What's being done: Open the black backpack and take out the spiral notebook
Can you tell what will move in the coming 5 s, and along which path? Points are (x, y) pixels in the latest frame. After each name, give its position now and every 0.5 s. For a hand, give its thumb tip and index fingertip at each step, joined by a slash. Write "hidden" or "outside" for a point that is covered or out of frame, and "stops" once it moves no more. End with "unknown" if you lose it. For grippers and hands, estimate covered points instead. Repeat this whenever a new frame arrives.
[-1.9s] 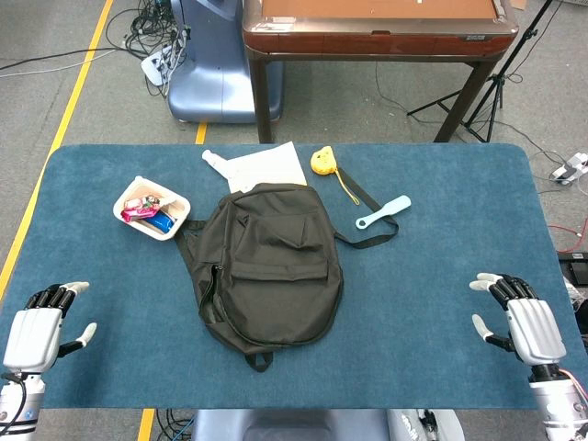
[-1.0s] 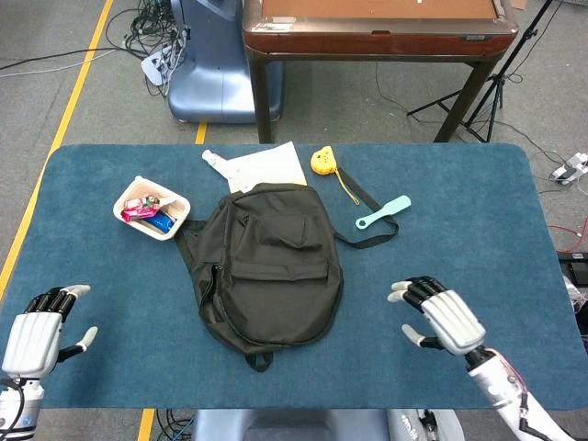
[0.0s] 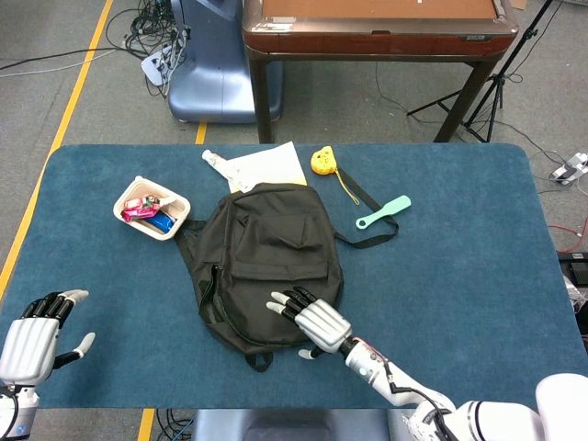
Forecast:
left hand: (93, 334)/(88, 293) (88, 337)/(83, 297) (86, 337)/(82, 297) (88, 336)/(83, 296) (89, 335)/(84, 296) (102, 329)/(102, 289) (161, 328)/(166, 302) (211, 328)/(221, 309) (232, 316)/(250, 297) (240, 310)/(266, 291) (247, 308)/(275, 289)
right hand: (300, 353)/(267, 304) (291, 349)/(259, 302) (297, 339)/(267, 286) (306, 338)/(275, 287) (309, 333)/(278, 282) (300, 315)/(287, 295) (296, 284)/(288, 261) (291, 258)/(288, 234) (287, 248)/(287, 223) (289, 245)/(290, 220) (292, 243)/(293, 218)

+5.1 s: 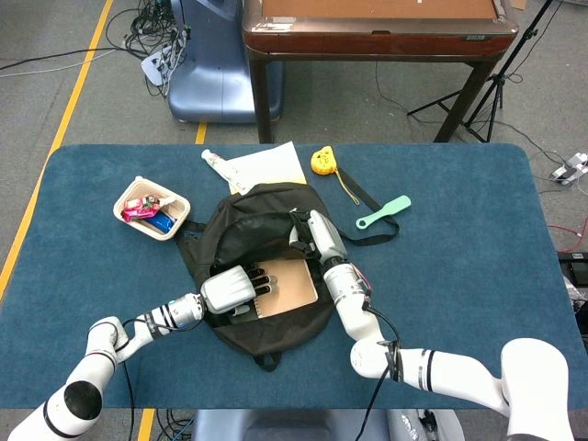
brown spiral notebook: (279, 281) (283, 279) (287, 275) (287, 273) (280, 283) (266, 306) (226, 318) (192, 289) (207, 258) (243, 239) (265, 243)
left hand: (249, 308)/(277, 289) (258, 306)/(283, 284) (265, 302)/(287, 283) (268, 298)/(284, 285) (260, 300)/(272, 286) (233, 304)/(251, 284) (191, 302)/(210, 286) (151, 275)/(172, 256) (175, 246)/(195, 229) (214, 231)/(228, 200) (209, 231)/(215, 181)
right hand: (292, 243)/(293, 218) (294, 242)/(296, 218) (297, 241)/(300, 217) (301, 237)/(305, 214) (305, 236)/(309, 213) (308, 241)/(312, 218) (311, 260)/(309, 234) (317, 316)/(290, 263) (335, 319)/(310, 259) (353, 308)/(337, 241) (364, 300)/(353, 232)

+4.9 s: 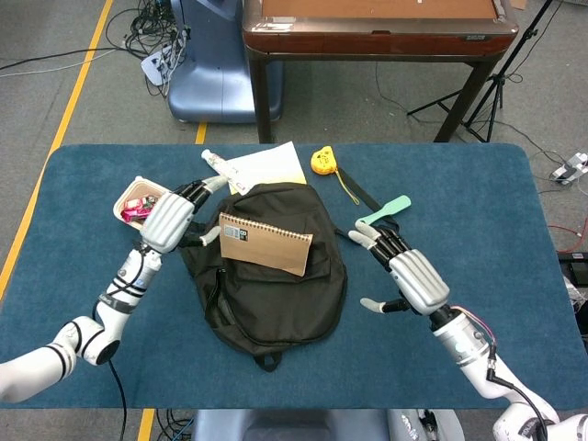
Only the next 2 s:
brown spiral notebook: (265, 243) (265, 243) (265, 243) (260, 263) (253, 291)
left hand: (220, 229)/(227, 179) (166, 238)/(169, 188) (217, 239)/(218, 201) (242, 251)/(238, 227) (234, 268)/(223, 255)
right hand: (361, 301)/(349, 233) (375, 294)/(367, 225) (378, 294)/(373, 225) stops

